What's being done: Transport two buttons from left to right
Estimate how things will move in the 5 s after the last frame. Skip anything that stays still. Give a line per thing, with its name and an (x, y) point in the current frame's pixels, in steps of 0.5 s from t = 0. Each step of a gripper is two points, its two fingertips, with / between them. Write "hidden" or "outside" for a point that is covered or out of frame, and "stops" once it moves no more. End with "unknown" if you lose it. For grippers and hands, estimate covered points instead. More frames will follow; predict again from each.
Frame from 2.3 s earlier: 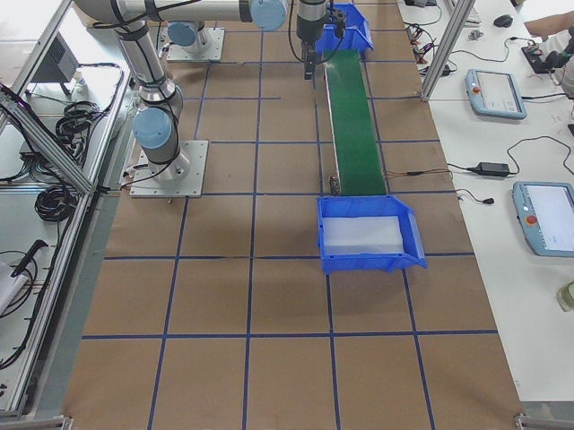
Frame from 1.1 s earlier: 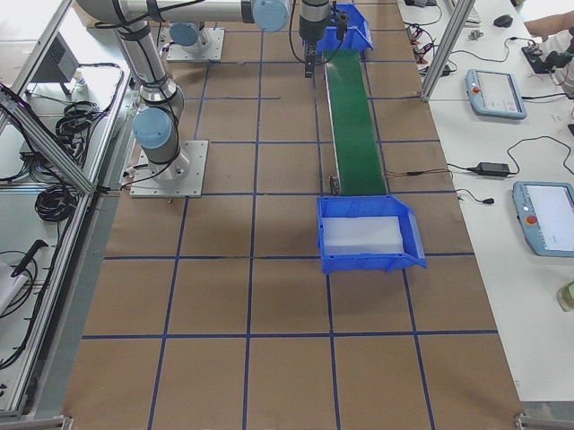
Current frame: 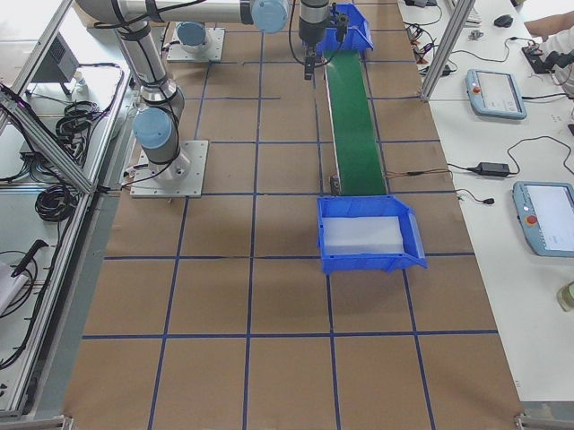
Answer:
yellow push button: hidden hidden hidden hidden hidden hidden (340, 43) (341, 56) (342, 61) stops
right gripper: outside outside outside outside outside outside (340, 47)/(340, 41) (341, 61)/(341, 55) outside outside outside

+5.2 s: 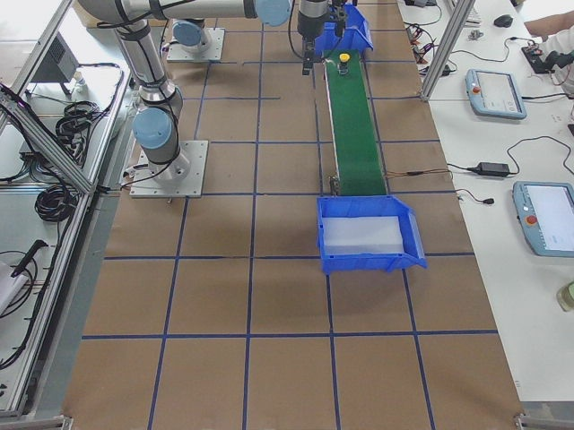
yellow push button: (343, 64) (344, 66) (344, 68) (344, 70) (344, 73) (345, 75) (346, 77) (346, 79) (346, 81) stops
right gripper: outside outside (350, 24)/(346, 21) (355, 26)/(345, 23) (362, 29)/(343, 26) (363, 30)/(343, 27) (361, 30)/(343, 27) (360, 30)/(343, 28) (358, 30)/(344, 27) (355, 29)/(345, 25) (353, 27)/(346, 23)

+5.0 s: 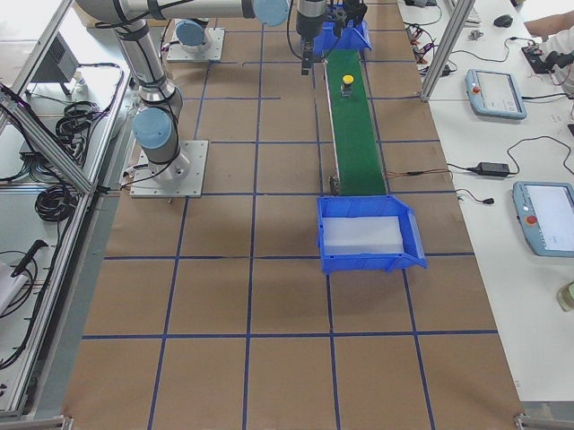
yellow push button: (347, 85) (348, 88) (348, 90) (348, 92) (349, 94) (349, 97) (349, 100) (350, 103) (350, 105) (351, 107) (351, 110)
red push button: hidden (343, 10) (342, 17) (343, 29) (345, 42) (343, 52) (342, 59) hidden hidden hidden hidden
left gripper: (305, 74)/(306, 67) (305, 75)/(306, 68) (305, 75)/(306, 68) (305, 76)/(306, 68) (305, 76)/(306, 69) (315, 78)/(316, 71) (327, 82)/(324, 72) (341, 89)/(329, 76) (352, 97)/(331, 86) (361, 105)/(333, 97) (363, 116)/(336, 112)
right gripper: (353, 28)/(346, 24) (344, 17)/(342, 12) (339, 19)/(339, 14) (339, 32)/(339, 26) (341, 45)/(341, 39) (341, 56)/(341, 49) (342, 63)/(342, 56) outside outside outside outside

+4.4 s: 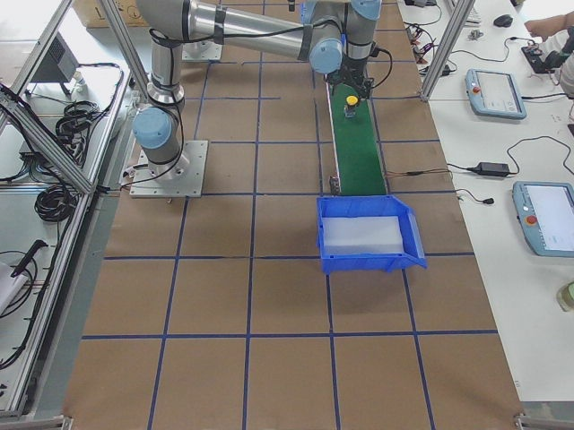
yellow push button: (351, 107) (351, 110) (351, 112) (352, 115) (352, 117) (353, 119) (358, 121) (371, 122) (384, 125) (381, 166) (378, 207)
left gripper: (361, 103)/(333, 93) (363, 114)/(335, 109) (365, 119)/(338, 118) (365, 121)/(341, 122) (364, 122)/(342, 123) (362, 122)/(343, 123) (366, 123)/(349, 124) (379, 125)/(363, 125) (391, 129)/(376, 129) (388, 170)/(373, 169) (385, 211)/(370, 210)

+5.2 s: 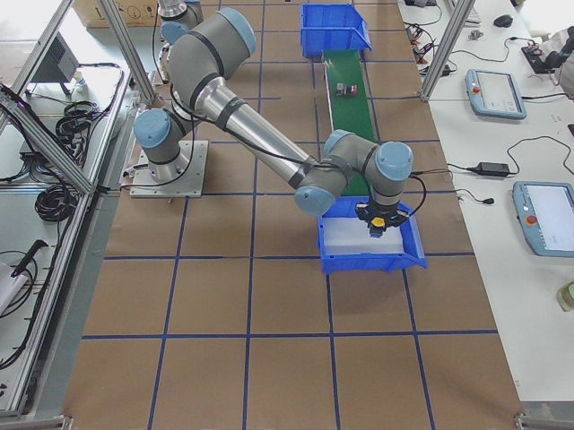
yellow push button: (377, 227) (370, 236) (371, 238) stops
red push button: (346, 90) (347, 92) (347, 94) (348, 96) (348, 97) (348, 100) (349, 102) (349, 104) (349, 107) (350, 109) (351, 111)
left gripper: (384, 230)/(369, 229) (378, 239)/(362, 237) (380, 232)/(359, 228) (384, 224)/(356, 216) (384, 207)/(354, 197) (377, 173)/(355, 161) (369, 139)/(355, 126) (361, 116)/(354, 102) (355, 110)/(352, 97) (350, 113)/(349, 102) (346, 117)/(347, 107)

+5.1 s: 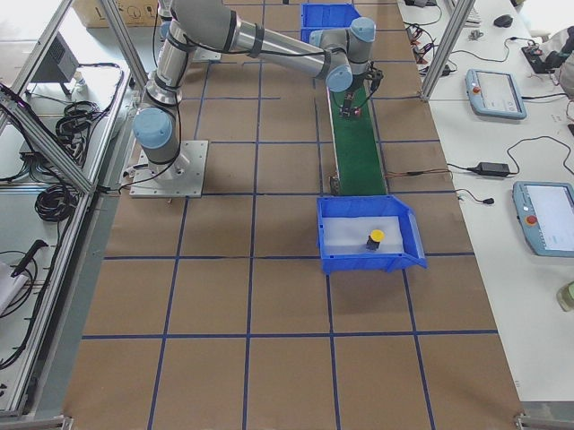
red push button: (351, 112) (353, 110) (356, 107) (360, 133) (363, 170) (365, 202) (361, 211) (357, 220) (352, 229) stops
left gripper: (345, 117)/(346, 108) (348, 115)/(349, 106) (351, 113)/(352, 104) (354, 140)/(355, 131) (358, 176)/(359, 167) (361, 208)/(362, 199) (362, 218)/(361, 207) (362, 229)/(360, 216) (361, 235)/(358, 220) (348, 178)/(346, 166) (334, 122)/(333, 111)

